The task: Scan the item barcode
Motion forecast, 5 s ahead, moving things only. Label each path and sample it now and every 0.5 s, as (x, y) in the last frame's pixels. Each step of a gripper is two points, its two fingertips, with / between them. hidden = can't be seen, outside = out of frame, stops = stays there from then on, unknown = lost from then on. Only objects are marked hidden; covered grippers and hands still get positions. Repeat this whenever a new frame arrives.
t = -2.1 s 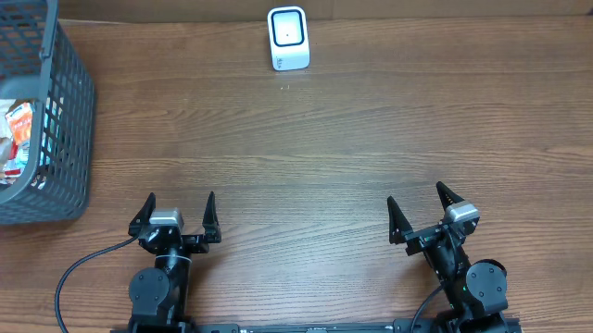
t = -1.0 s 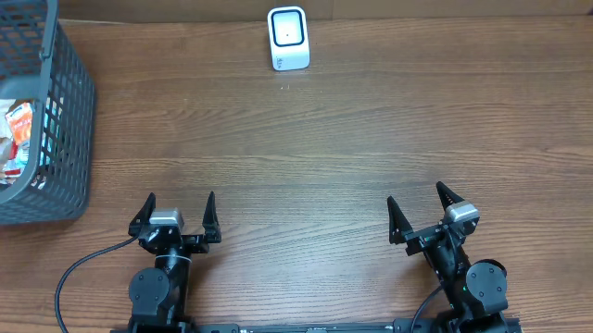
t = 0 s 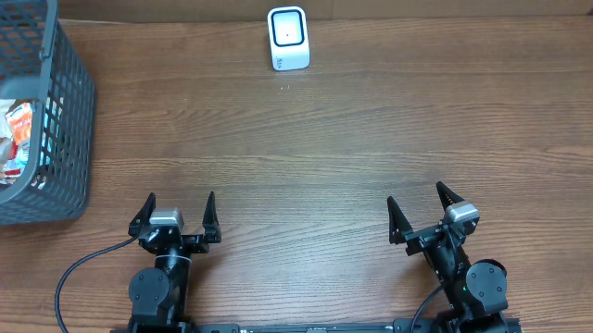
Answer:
robot's left gripper: (159, 195)/(209, 194) (159, 195)/(209, 194) (159, 195)/(209, 194) (159, 195)/(209, 194) (159, 195)/(209, 194) (159, 195)/(209, 194) (159, 195)/(209, 194) (160, 195)/(209, 194) (163, 194)/(212, 195) (166, 207)/(215, 210) (146, 201)/(204, 206)

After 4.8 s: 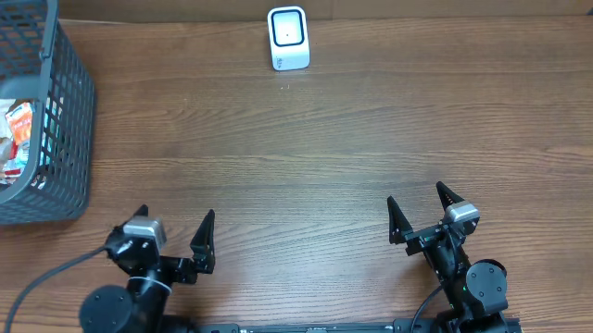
teal packet: (33, 141) (33, 141) hidden hidden (33, 141) (33, 141) (33, 141) (33, 141) (33, 141) hidden (17, 114)
robot's left gripper: (153, 208)/(207, 212) (139, 175)/(201, 180) (180, 122)/(182, 122) (153, 115)/(187, 112) (127, 104)/(184, 94) outside/(47, 41) outside/(5, 88) outside/(41, 109) (22, 145)/(63, 127) (42, 149)/(64, 139) (37, 144)/(58, 135)

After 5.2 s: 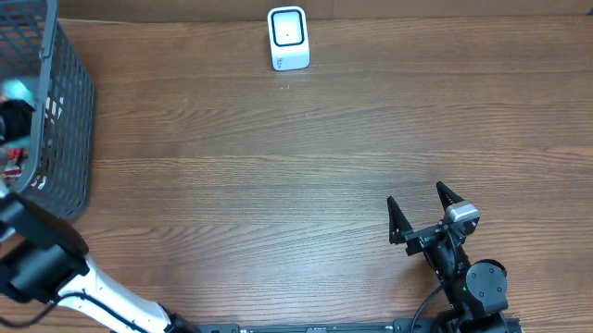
teal packet: (17, 114) hidden (35, 58) (143, 86) (243, 116) (331, 136) (384, 145) (382, 155) (381, 160) stops
green-lidded jar: hidden hidden (72, 73) (168, 105) (233, 135) hidden hidden (380, 169) (378, 174) hidden hidden
robot's left gripper: (10, 124)/(33, 114) outside (41, 80)/(69, 64) (145, 107)/(174, 98) (233, 136)/(263, 131) (322, 145)/(348, 147) (368, 150)/(392, 154) (372, 160)/(393, 167) (370, 162)/(398, 172) (367, 162)/(400, 174) (372, 161)/(398, 171)

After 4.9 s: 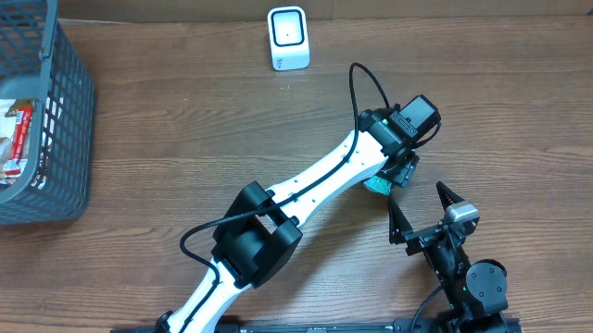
teal packet: (381, 165) (381, 165) (384, 151) (381, 159) (379, 165) (379, 165) (379, 165) (378, 165) (376, 165) (374, 165) (369, 165)
robot's left gripper: (369, 161)/(400, 173) (375, 160)/(396, 169) (378, 148)/(400, 157) (369, 163)/(390, 169) (364, 161)/(396, 170) (364, 157)/(396, 168) (364, 156)/(393, 167) (364, 152)/(395, 164) (363, 157)/(387, 167) (360, 160)/(379, 167) (356, 148)/(376, 155)

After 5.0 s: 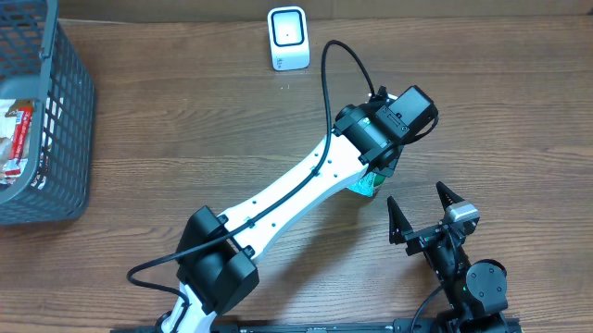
teal packet: (369, 165) (364, 164) (363, 164) (365, 164) (364, 164) (363, 164) (363, 163) (358, 157) (339, 154) (344, 169) (342, 176)
robot's left gripper: (356, 148)/(376, 155) (304, 153)/(325, 156) (288, 177)/(307, 180) (280, 181)/(312, 185) (329, 146)/(365, 156) (342, 163)/(376, 177) (351, 167)/(369, 174) (354, 161)/(369, 167) (321, 162)/(335, 163) (334, 181)/(348, 181) (330, 187)/(343, 188)

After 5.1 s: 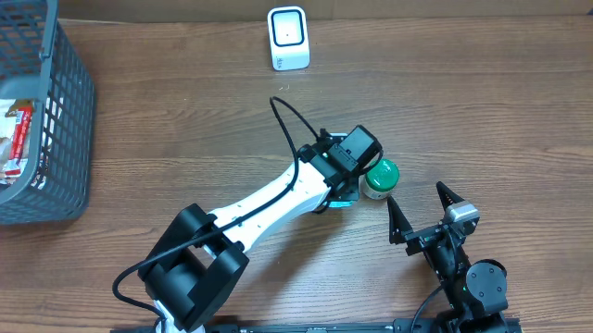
teal packet: (341, 177) (326, 188) (322, 193) stops
robot's left gripper: (327, 187)/(339, 187) (308, 189)/(337, 188) (274, 170)/(305, 167) (273, 184)/(282, 182) (298, 187)/(303, 187) (291, 195)/(299, 194) (291, 197)/(294, 197) (288, 198)/(288, 198) (286, 175)/(286, 175) (249, 145)/(252, 144) (39, 35)/(103, 15)

